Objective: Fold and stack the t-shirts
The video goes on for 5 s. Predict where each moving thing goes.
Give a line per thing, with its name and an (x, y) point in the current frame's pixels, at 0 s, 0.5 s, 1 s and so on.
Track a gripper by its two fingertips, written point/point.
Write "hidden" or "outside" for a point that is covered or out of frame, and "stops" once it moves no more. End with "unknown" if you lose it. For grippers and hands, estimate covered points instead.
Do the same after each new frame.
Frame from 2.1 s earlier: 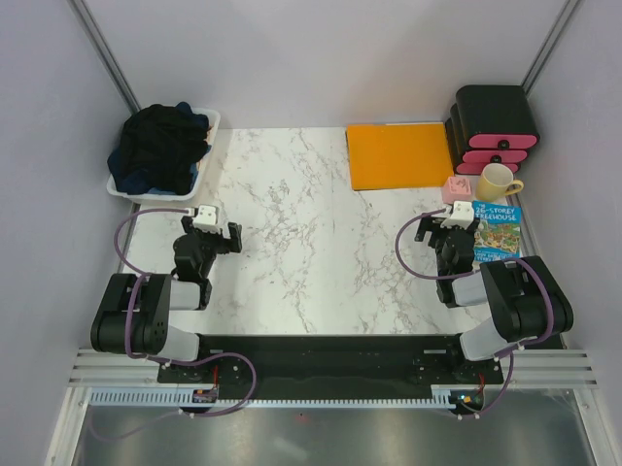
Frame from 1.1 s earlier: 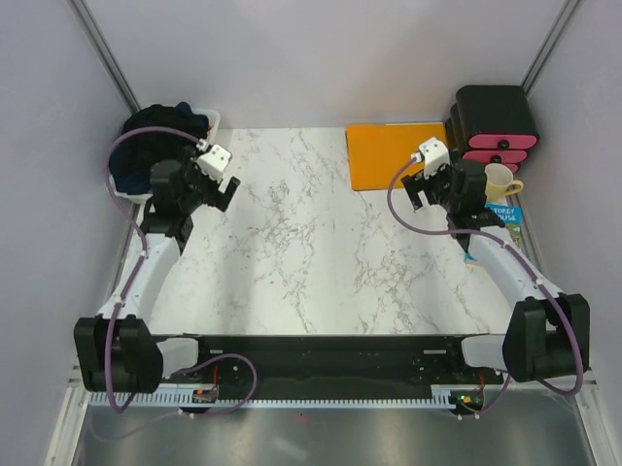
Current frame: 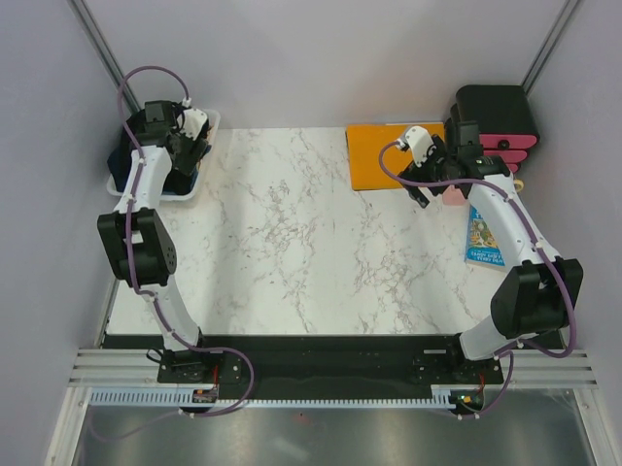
black t-shirt: (161, 144) (164, 143) (193, 145) (288, 187) (304, 228) stops
robot's left gripper: (163, 152)/(188, 166) (181, 164)/(181, 164) (201, 106)/(201, 106) (302, 148)/(302, 148) (284, 144)/(302, 169) (226, 168)/(254, 188) (169, 163)/(204, 174) (146, 168)/(182, 177) (149, 181)/(184, 189) (234, 164)/(255, 186) (264, 132)/(284, 156)
robot's right gripper: (411, 195)/(432, 171) (408, 194)/(429, 169) (400, 192)/(421, 168) (401, 174)/(428, 153) (405, 180)/(433, 160) (398, 189)/(424, 168) (364, 205)/(382, 179) (345, 223)/(355, 196) (339, 232)/(347, 205) (343, 229)/(350, 202) (347, 226)/(355, 198)

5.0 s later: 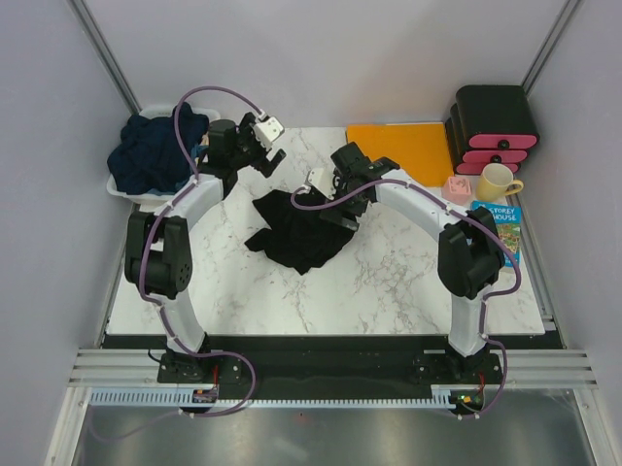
black t-shirt: (304, 228) (304, 228) (304, 228) (304, 228) (304, 228) (304, 228) (313, 219) (342, 190) (376, 157) (393, 132) (368, 124)
robot's left gripper: (264, 133)/(284, 156) (255, 138)/(278, 159) (249, 147)/(272, 167) (242, 146)/(267, 165) (189, 147)/(220, 158) (183, 150)/(215, 160) (192, 152)/(223, 163) (251, 164)/(271, 183) (307, 165)/(318, 186) (300, 154)/(315, 175) (244, 132)/(271, 147)
robot's right gripper: (346, 226)/(354, 198) (341, 229)/(347, 206) (358, 185)/(358, 185) (360, 175)/(369, 147) (325, 230)/(328, 204) (314, 232)/(314, 232) (328, 190)/(328, 190) (390, 105)/(390, 105) (405, 51)/(405, 51) outside (357, 28)/(357, 28)

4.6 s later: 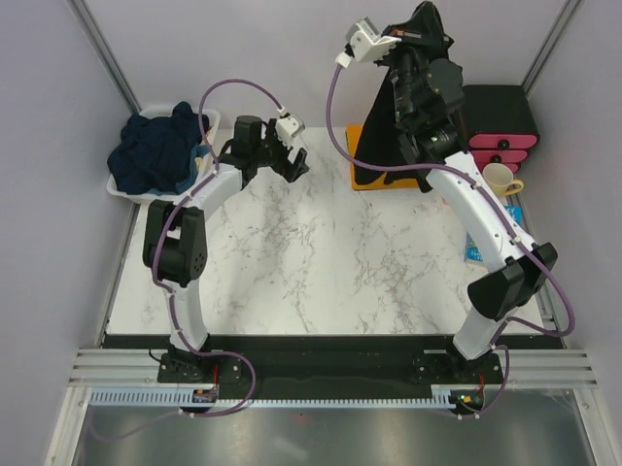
black t-shirt: (398, 124) (356, 124) (336, 145) (345, 180) (345, 180) (345, 180) (345, 180) (345, 180) (346, 179) (342, 177) (342, 177)
robot's left gripper: (290, 148)/(308, 168) (230, 132)/(258, 145) (217, 128)/(246, 140) (217, 137)/(246, 150) (217, 140)/(246, 154) (216, 147)/(244, 161) stops
robot's right gripper: (425, 0)/(425, 0) (365, 12)/(365, 12) (419, 100)/(430, 80) (408, 110)/(421, 85) (361, 213)/(362, 191) (347, 230)/(349, 211) (342, 216)/(345, 199) (341, 217)/(345, 196) (342, 218)/(344, 211) (353, 177)/(353, 177) (388, 149)/(388, 149)

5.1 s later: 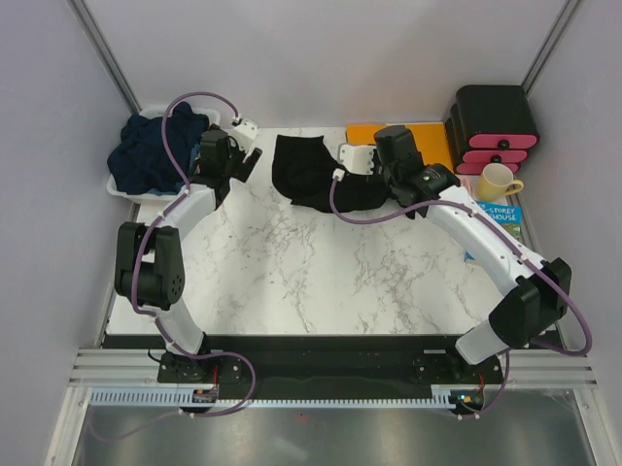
black t-shirt: (342, 178) (356, 193) (374, 189) (376, 188) (379, 187) (381, 186) (384, 183) (384, 183) (387, 183) (385, 187) (382, 192)
robot's left gripper: (216, 146)/(244, 161) (216, 148)/(244, 163) (229, 148)/(254, 164) (282, 159)/(297, 179) (284, 168)/(299, 187) (226, 156)/(251, 170) (206, 160)/(233, 172) (195, 165)/(223, 176) (191, 164)/(220, 174) (196, 161)/(223, 171) (279, 147)/(295, 164)
robot's right gripper: (401, 151)/(401, 151) (464, 170)/(464, 170) (462, 104)/(462, 104) (483, 9)/(483, 9) (473, 32)/(484, 18) (419, 102)/(433, 71) (332, 196)/(338, 171) (312, 225)/(319, 205) (315, 205)/(316, 203) (330, 186)/(330, 186) (402, 103)/(402, 103)

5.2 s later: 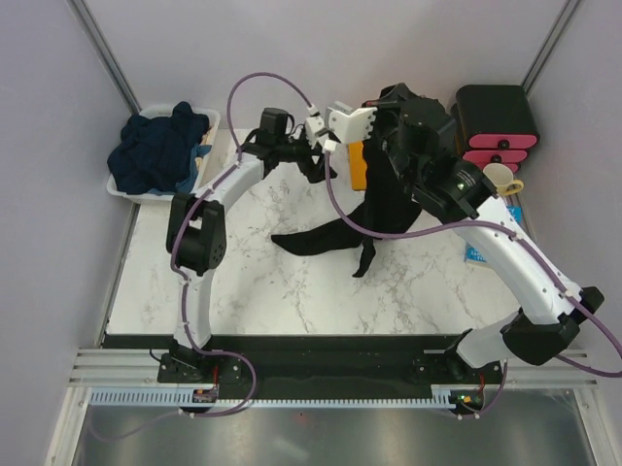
black t-shirt: (381, 194) (369, 186) (367, 181) (369, 176) (358, 159) (333, 128) (319, 122) (308, 114) (296, 108) (285, 114) (299, 169)
robot's left gripper: (325, 153)/(335, 174) (325, 170)/(332, 190) (330, 178)/(336, 198) (333, 189)/(341, 207) (323, 178)/(323, 178) (241, 41)/(241, 41) (214, 27)/(214, 27) (192, 9)/(192, 9) outside outside (263, 36)/(263, 36)
robot's right gripper: (399, 84)/(399, 84) (396, 43)/(396, 43) (409, 18)/(409, 18) (412, 9)/(412, 9) (423, 9)/(423, 9) (441, 11)/(441, 11) (450, 3)/(450, 3) (456, 6)/(456, 6) (452, 51)/(452, 51) (437, 88)/(437, 88) (409, 97)/(409, 97)

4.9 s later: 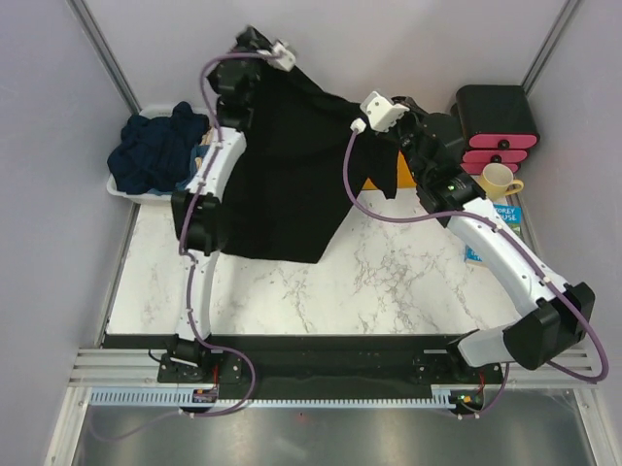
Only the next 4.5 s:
black t-shirt: (294, 165) (327, 195) (325, 191) (324, 193) (323, 200) (325, 203) (325, 203) (327, 201) (329, 200) (332, 197)
robot's left gripper: (253, 25)/(253, 25) (316, 76)/(331, 99) (266, 62)/(290, 84) (282, 67)/(300, 94) (275, 113)/(288, 141) (287, 137)/(290, 167) (289, 217)/(282, 245) (287, 228)/(282, 258) (284, 230)/(280, 259) (285, 233)/(285, 233)

